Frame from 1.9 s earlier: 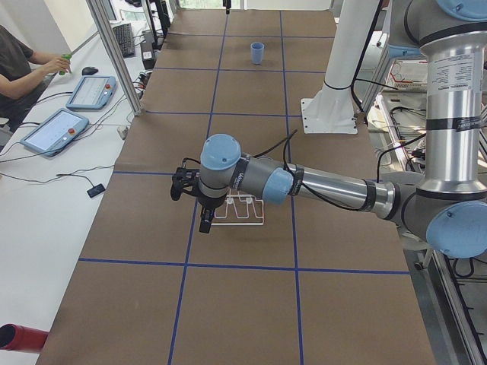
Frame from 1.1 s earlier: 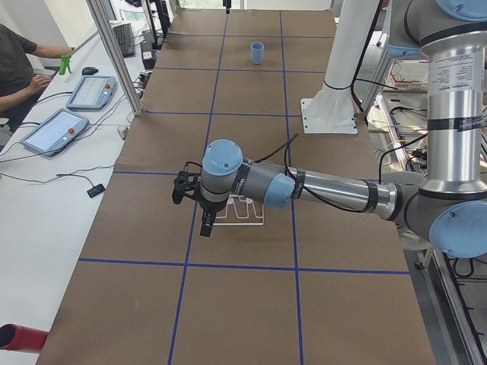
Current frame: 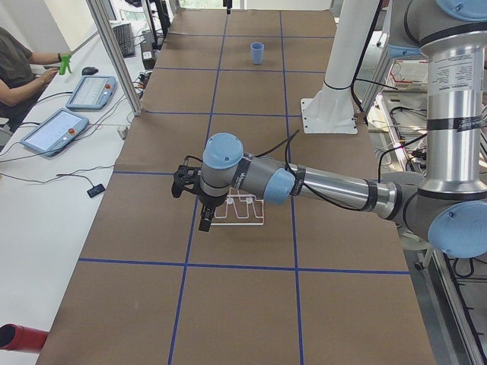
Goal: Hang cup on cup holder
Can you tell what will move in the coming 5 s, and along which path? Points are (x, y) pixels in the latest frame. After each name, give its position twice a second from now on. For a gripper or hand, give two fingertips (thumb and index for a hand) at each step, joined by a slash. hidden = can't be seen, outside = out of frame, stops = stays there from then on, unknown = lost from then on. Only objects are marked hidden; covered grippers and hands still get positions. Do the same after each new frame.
light blue cup: (257, 53) (257, 53) (257, 53) (257, 53) (257, 53) (257, 53) (257, 53) (257, 53) (257, 53) (254, 53) (247, 52)
hand on the left: (55, 69)/(59, 70) (60, 61)/(65, 60) (64, 54)/(71, 51) (64, 52)/(71, 50) (64, 52)/(71, 50) (65, 52)/(72, 50) (65, 53)/(72, 51) (65, 54)/(72, 51) (58, 65)/(63, 64) (51, 75)/(56, 75) outside
hand on the right: (68, 55)/(72, 53) (65, 56)/(69, 54) (62, 58)/(66, 55) (62, 56)/(66, 54) (62, 56)/(66, 54) (62, 56)/(66, 54) (63, 57)/(67, 54) (63, 57)/(67, 55) (66, 56)/(70, 54) (66, 58)/(69, 58) (61, 64)/(62, 68)
robot's right gripper: (227, 13)/(224, 7) (228, 16)/(224, 9) (229, 17)/(224, 11) (236, 21)/(232, 16) (251, 28)/(247, 23) (257, 37)/(253, 32) (257, 42)/(253, 36) (258, 45)/(254, 40) (257, 47)/(254, 43) (255, 45)/(254, 45) (251, 42)/(251, 41)

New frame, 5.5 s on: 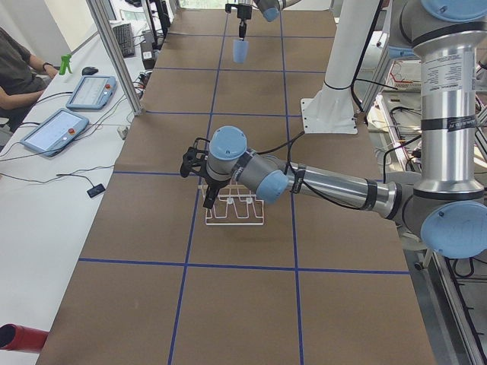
light blue cup: (240, 51) (244, 59) (252, 67) (253, 65) (250, 62) (250, 58) (251, 55) (252, 51) (253, 49) stops
robot's left gripper: (209, 206)/(217, 182) (211, 165)/(214, 142) (216, 137)/(218, 114) (218, 116)/(219, 94) (226, 104)/(223, 83) (234, 91)/(228, 71) (239, 81)/(232, 61) (247, 74)/(239, 56) (249, 73)/(241, 55) (252, 69)/(244, 51) (255, 67)/(246, 50)
robot's right gripper: (241, 44)/(241, 44) (246, 55)/(246, 55) (253, 63)/(253, 63) (254, 63)/(254, 63) (252, 61)/(252, 61) (249, 56)/(250, 56) (250, 56)/(251, 57) (254, 55)/(254, 56) (255, 53)/(256, 54) stops

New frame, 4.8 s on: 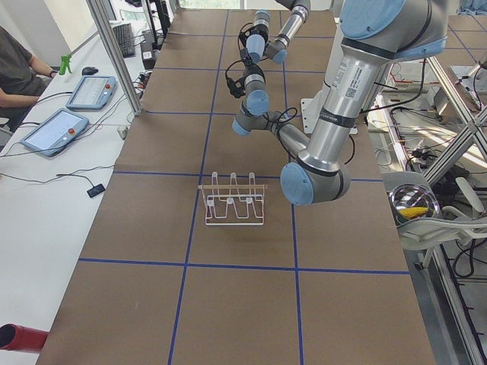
light blue cup: (255, 47) (255, 48) (255, 48) (256, 49) (256, 48) (256, 48) (246, 48) (225, 69) (198, 100) (178, 130) (186, 155)
robot's left gripper: (254, 68)/(246, 51) (257, 66)/(248, 49) (259, 66)/(250, 49) (261, 65)/(252, 48) (260, 62)/(253, 50) (261, 61)/(254, 49) (245, 63)/(238, 49) (207, 83)/(202, 66) (182, 114)/(180, 94) (182, 135)/(183, 117) (188, 158)/(191, 141)
robot's right gripper: (258, 52)/(258, 53) (257, 53)/(258, 54) (258, 54)/(258, 54) (259, 55)/(259, 56) (257, 53)/(259, 57) (253, 44)/(259, 61) (242, 35)/(246, 52) (224, 32)/(225, 45) (222, 37)/(219, 40) (219, 33)/(216, 31) (216, 23)/(212, 18)

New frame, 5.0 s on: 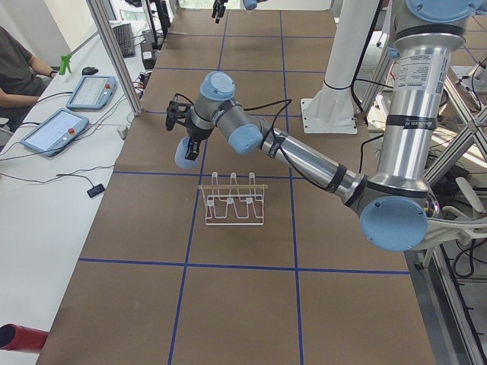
light blue cup: (186, 154) (197, 168) (203, 164) (208, 162) (210, 168) (212, 174) (214, 177) (216, 180) stops
robot's left gripper: (188, 156)/(191, 139) (196, 171)/(198, 156) (202, 164)/(204, 150) (208, 163)/(210, 150) (210, 169)/(211, 156) (211, 175)/(212, 162) (213, 176)/(214, 163) (214, 179)/(215, 163) (213, 170)/(215, 152) (198, 187)/(207, 168) (192, 222)/(203, 200)
robot's right gripper: (216, 24)/(212, 19) (220, 14)/(216, 8) (226, 12)/(221, 5) (227, 12)/(222, 6) (227, 12)/(222, 6) (227, 13)/(222, 6) (227, 13)/(222, 7) (227, 13)/(222, 7) (225, 13)/(220, 7) (229, 9)/(225, 2) (234, 9)/(231, 3)

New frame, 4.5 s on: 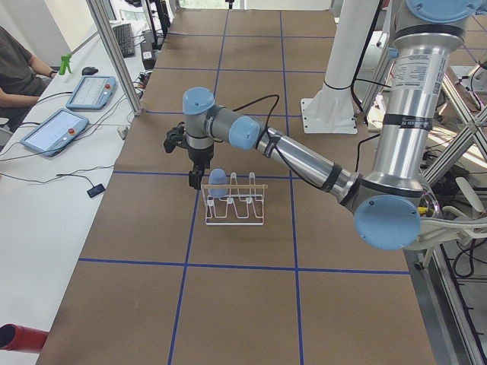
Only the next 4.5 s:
robot's left gripper: (197, 191)/(206, 171) (193, 223)/(203, 201) (196, 231)/(204, 208) (200, 237)/(207, 213) (203, 237)/(209, 212) (203, 233)/(207, 208) (201, 232)/(207, 207) (200, 248)/(205, 222) (201, 248)/(206, 222) (210, 260)/(216, 234)
robot's right gripper: (230, 8)/(226, 2) (235, 9)/(231, 3) (238, 9)/(235, 2) (241, 5)/outside stops

